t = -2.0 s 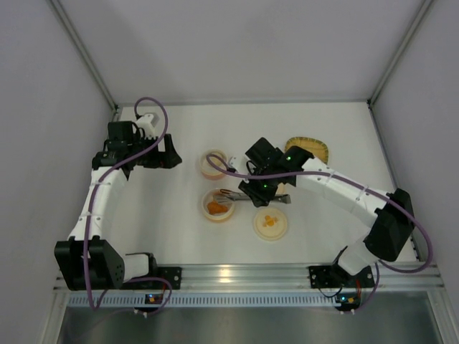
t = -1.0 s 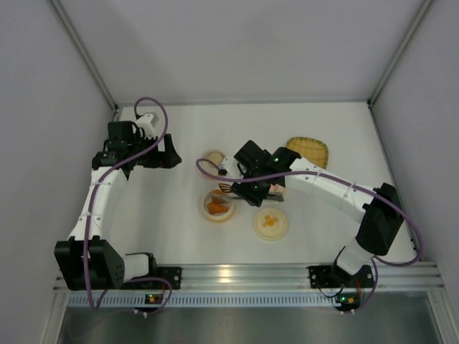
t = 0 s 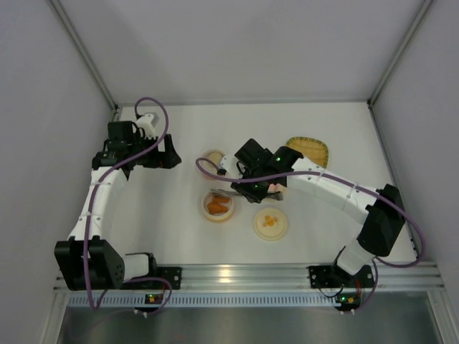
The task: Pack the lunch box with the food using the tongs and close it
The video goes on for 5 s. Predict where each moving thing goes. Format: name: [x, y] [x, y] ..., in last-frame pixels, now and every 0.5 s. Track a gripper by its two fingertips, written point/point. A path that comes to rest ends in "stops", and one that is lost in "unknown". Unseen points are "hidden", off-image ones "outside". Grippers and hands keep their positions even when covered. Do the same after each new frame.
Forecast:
metal tongs: [246, 193] [246, 197] [245, 194] [244, 197] [244, 200] [246, 203] [247, 204] [247, 205] [247, 204] [246, 193] [268, 166]
robot's right gripper: [250, 200]/[252, 196] [251, 207]/[253, 202] [250, 201]/[252, 194] [249, 205]/[251, 196] [249, 206]/[251, 196] [250, 210]/[252, 201] [252, 210]/[253, 202] [251, 210]/[252, 204] [252, 208]/[252, 204] [249, 199]/[249, 196] [263, 175]/[265, 173]

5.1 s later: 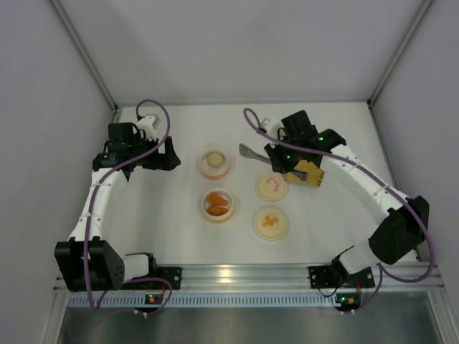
metal tongs: [272, 162] [359, 159] [358, 166] [354, 173] [354, 176] stops
cream lid with orange handle: [270, 224] [270, 224] [270, 224] [270, 224] [270, 224] [270, 224] [270, 224] [270, 224] [271, 224] [272, 224] [229, 173]
robot's left gripper: [158, 159]/[180, 161] [158, 154]/[180, 156] [158, 154]/[179, 155] [158, 154]/[179, 156] [157, 154]/[179, 156] [157, 154]/[179, 158] [167, 159]/[185, 162] [169, 163]/[188, 164] [169, 163]/[187, 163] [168, 162]/[186, 162] [149, 165]/[167, 159]
robot's right gripper: [273, 169]/[275, 167] [357, 165]/[360, 165] [357, 174]/[362, 174] [350, 186]/[361, 184] [347, 187]/[366, 184] [350, 164]/[372, 157] [293, 196]/[297, 176] [278, 219]/[277, 204] [271, 224]/[270, 216] [271, 221]/[271, 220] [225, 166]/[225, 166]

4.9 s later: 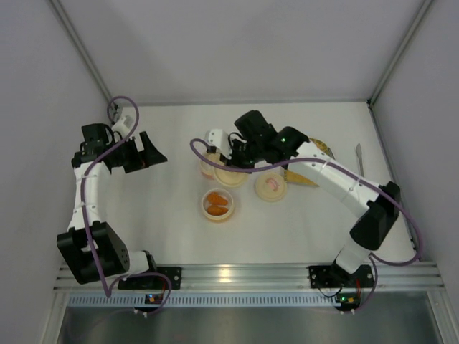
cream lid with orange handle: [231, 171] [219, 192] [219, 195] [225, 198] [223, 193] [218, 193] [217, 198] [217, 203] stops
robot's left gripper: [149, 165]/[167, 159] [143, 170]/[160, 162] stops
robot's right gripper: [231, 168]/[231, 168] [218, 189]/[219, 189] [218, 192]/[218, 191] [225, 195]/[225, 194] [222, 191]/[222, 190] [217, 190]/[217, 189] [214, 195]/[215, 194] [215, 200]/[215, 200] [215, 201]/[215, 200] [214, 207]/[216, 199] [214, 206]/[218, 192]

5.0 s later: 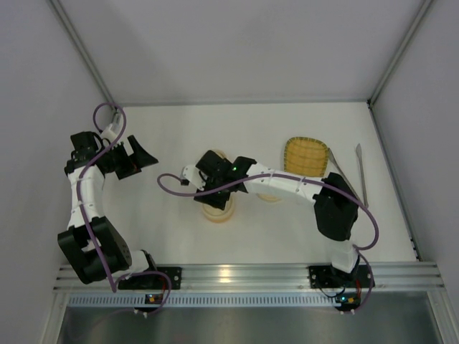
robot's right gripper: [214, 206]/[218, 192] [214, 210]/[220, 188] [215, 212]/[221, 190] [213, 207]/[218, 188] [211, 208]/[216, 189] [209, 209]/[215, 189] [213, 202]/[220, 182] [221, 192]/[225, 180] [218, 205]/[221, 194] [220, 200]/[220, 199] [214, 214]/[224, 193]

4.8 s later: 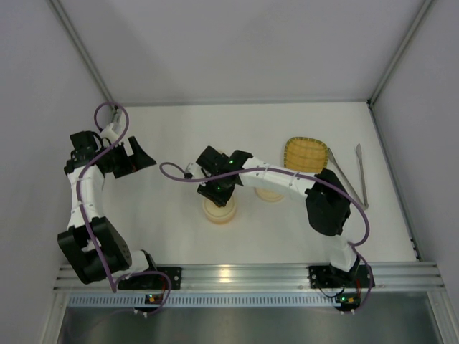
robot's right gripper: [218, 205]/[221, 199] [217, 211]/[223, 188] [225, 205]/[221, 182] [218, 199]/[224, 184] [216, 199]/[227, 188] [215, 205]/[221, 199] [216, 203]/[217, 203] [208, 208]/[221, 195] [219, 192]/[220, 191] [222, 198]/[222, 197] [214, 208]/[214, 207]

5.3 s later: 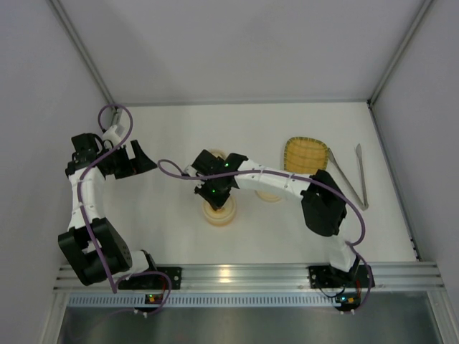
robot's right gripper: [214, 209]/[215, 208] [214, 201]/[217, 197] [211, 209]/[213, 206] [211, 215]/[213, 213] [210, 215]/[213, 212] [212, 180]/[217, 171] [216, 206]/[222, 187] [216, 210]/[222, 190] [214, 217]/[218, 199] [217, 217]/[221, 198] [254, 166]/[265, 153]

